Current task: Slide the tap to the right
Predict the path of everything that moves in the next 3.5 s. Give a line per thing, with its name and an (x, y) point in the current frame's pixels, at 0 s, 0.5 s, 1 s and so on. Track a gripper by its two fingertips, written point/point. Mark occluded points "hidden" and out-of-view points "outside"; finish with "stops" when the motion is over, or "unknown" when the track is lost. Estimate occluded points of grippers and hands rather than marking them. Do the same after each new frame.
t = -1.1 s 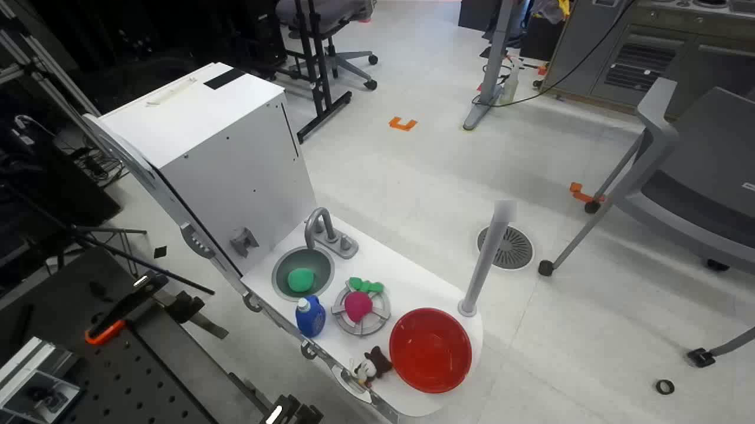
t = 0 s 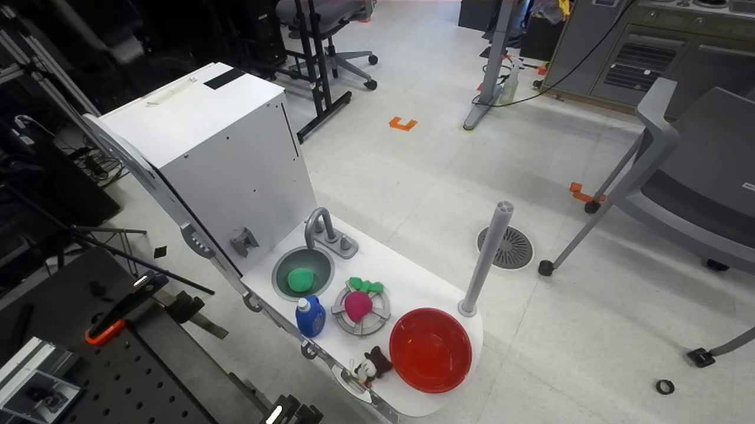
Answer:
gripper: (152, 88)/(94, 64) (287, 195)/(238, 174) (359, 268)/(320, 243) (362, 283)/(332, 258) (327, 251)/(301, 229) (317, 242)/(292, 225) (330, 249)/(306, 235) (342, 260)/(318, 245)

